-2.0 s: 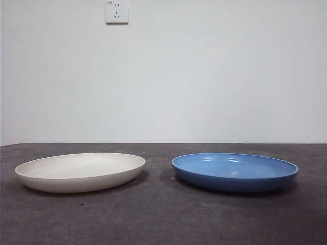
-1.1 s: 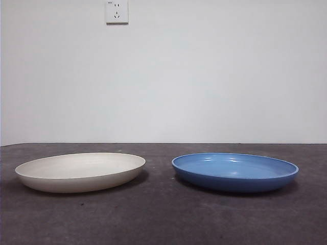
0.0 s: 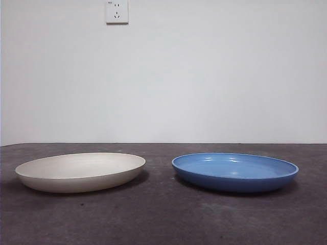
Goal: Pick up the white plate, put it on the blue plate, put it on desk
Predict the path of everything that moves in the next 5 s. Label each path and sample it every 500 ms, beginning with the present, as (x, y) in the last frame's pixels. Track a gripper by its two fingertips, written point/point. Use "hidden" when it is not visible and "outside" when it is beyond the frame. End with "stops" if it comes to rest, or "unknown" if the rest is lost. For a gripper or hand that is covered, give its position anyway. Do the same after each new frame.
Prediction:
white plate: (80, 173) (80, 173) (80, 173) (80, 173) (80, 173) (80, 173) (82, 173) (83, 159) (129, 108) (178, 110) (217, 138)
left gripper: outside (0, 38)/(9, 13) (0, 93)/(42, 73) (7, 148)/(51, 135) (13, 164)/(51, 155) (19, 171)/(42, 169) (26, 172)/(34, 171) (31, 145)/(36, 145) (75, 102)/(80, 101) (123, 105)/(128, 104) (159, 130)/(164, 129)

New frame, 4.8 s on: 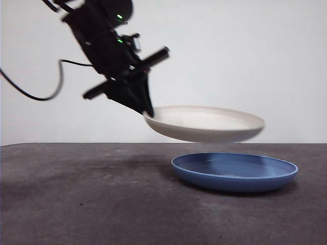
white plate: (204, 124) (231, 155) (233, 165) stops
left gripper: (148, 117)/(153, 116) (172, 145)/(177, 144) (168, 153)/(188, 147) (156, 98)/(187, 84) (96, 2)/(122, 0) (56, 27)/(79, 0) stops
right gripper: outside outside outside outside outside outside outside outside (274, 136)/(311, 148) (273, 162)/(298, 168) (278, 169)/(290, 171)

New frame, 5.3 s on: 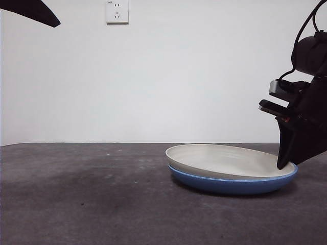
white plate: (230, 165) (222, 128) (189, 112) (160, 134) (152, 155) (154, 163) stops
blue plate: (233, 174) (225, 136) (192, 122) (163, 143) (155, 165) (156, 171) stops
left gripper: (58, 26)/(81, 0) (58, 26)/(81, 0) (58, 26)/(81, 0) (58, 26)/(81, 0) (58, 26)/(81, 0) (58, 26)/(81, 0) (58, 26)/(81, 0) (58, 26)/(81, 0) (58, 26)/(81, 0) (58, 26)/(81, 0) (61, 18)/(77, 0)
right gripper: (279, 168)/(285, 170) (271, 128)/(276, 130) (240, 114)/(245, 116) (212, 135)/(218, 137) (204, 156)/(209, 157) (201, 161)/(215, 167) (202, 138)/(223, 147) (213, 78)/(234, 88) (255, 14)/(276, 33) (278, 0)/(299, 15) (281, 0)/(296, 11)

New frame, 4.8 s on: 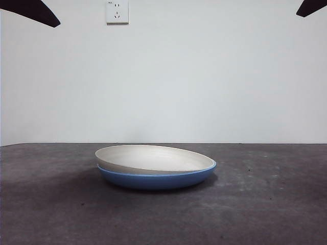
left gripper: (58, 26)/(81, 0) (67, 6)/(72, 0) (67, 5)/(72, 0) (67, 5)/(72, 0) outside outside outside outside outside outside outside
right gripper: (278, 0)/(299, 15) (286, 0)/(291, 4) (283, 0)/(287, 2) stops

